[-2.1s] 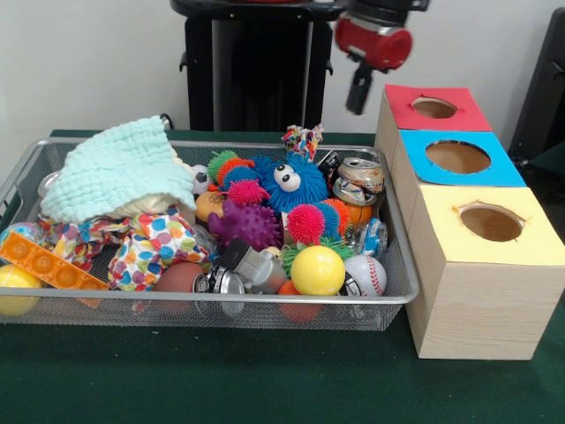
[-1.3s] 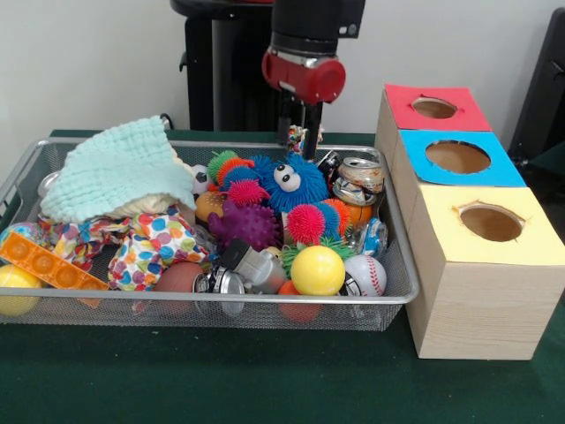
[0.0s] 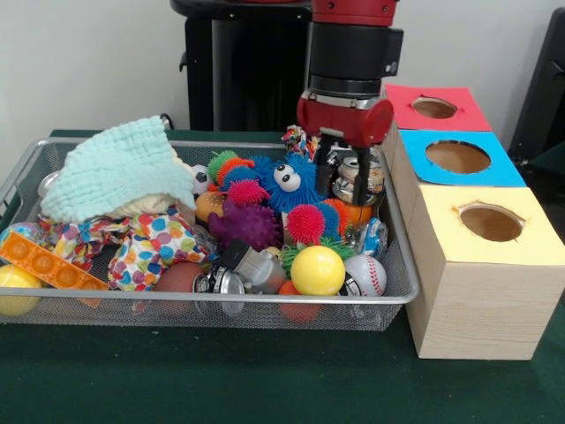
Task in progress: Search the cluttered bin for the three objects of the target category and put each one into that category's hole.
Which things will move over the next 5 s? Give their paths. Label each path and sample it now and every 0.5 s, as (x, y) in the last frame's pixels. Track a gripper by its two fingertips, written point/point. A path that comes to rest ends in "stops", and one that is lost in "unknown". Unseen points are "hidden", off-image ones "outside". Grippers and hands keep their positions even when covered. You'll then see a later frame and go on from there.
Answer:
gray toy with black base: (254, 268) (254, 268) (254, 268) (251, 268) (253, 268) (258, 265) (236, 248) (185, 221) (144, 248) (122, 282) (128, 284)
crushed black can: (219, 289) (219, 289) (218, 289) (214, 291) (213, 291) (213, 291) (213, 291) (213, 291) (223, 288) (233, 286) (233, 286)
yellow ball: (318, 271) (318, 271) (318, 271) (318, 271) (317, 271) (315, 270) (314, 272) (306, 274) stops
gripper: (353, 203)/(325, 195) (294, 217)/(268, 207) (255, 259)/(233, 247) (255, 274)/(234, 261) (251, 271)/(241, 265) (261, 268)/(254, 264) (236, 250)/(229, 246) (182, 220)/(175, 215) (159, 212)/(138, 198) (158, 209)/(137, 196) (189, 203)/(169, 191)

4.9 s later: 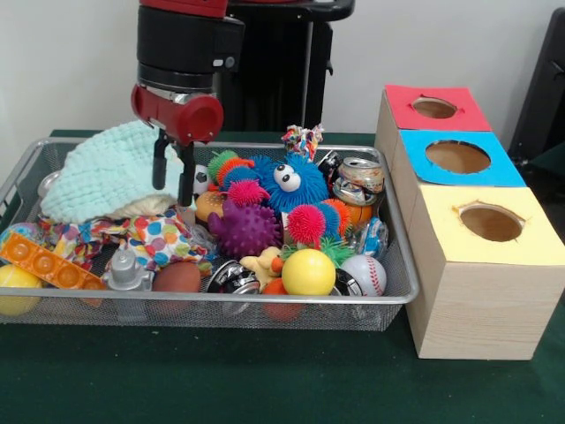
yellow toy duck: (261, 269) (261, 269) (261, 269) (261, 269) (262, 269) (263, 272) (267, 278) (271, 278) (271, 250) (279, 191) (333, 138)
purple spiky toy: (245, 229) (245, 229) (245, 229) (245, 229) (246, 232) (246, 235) (244, 240) stops
gripper: (175, 203)/(154, 190) (218, 215)/(197, 205) (253, 240)/(231, 231) (269, 251)/(247, 242) (278, 263)/(258, 255) (279, 275)/(258, 267) (282, 282)/(266, 276) (279, 281)/(279, 281) (274, 249)/(273, 249) (275, 185)/(274, 185) (325, 131)/(325, 131)

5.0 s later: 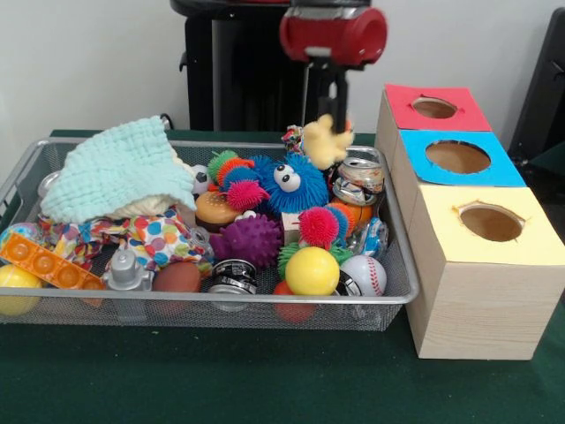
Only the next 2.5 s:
yellow toy duck: (327, 141) (388, 105) (403, 98) (402, 107) (420, 90) (409, 79)
gripper: (321, 134)/(321, 134) (390, 93)/(390, 93) (407, 82)/(407, 82) (402, 98)/(402, 98) (419, 83)/(419, 83) (409, 71)/(409, 71)

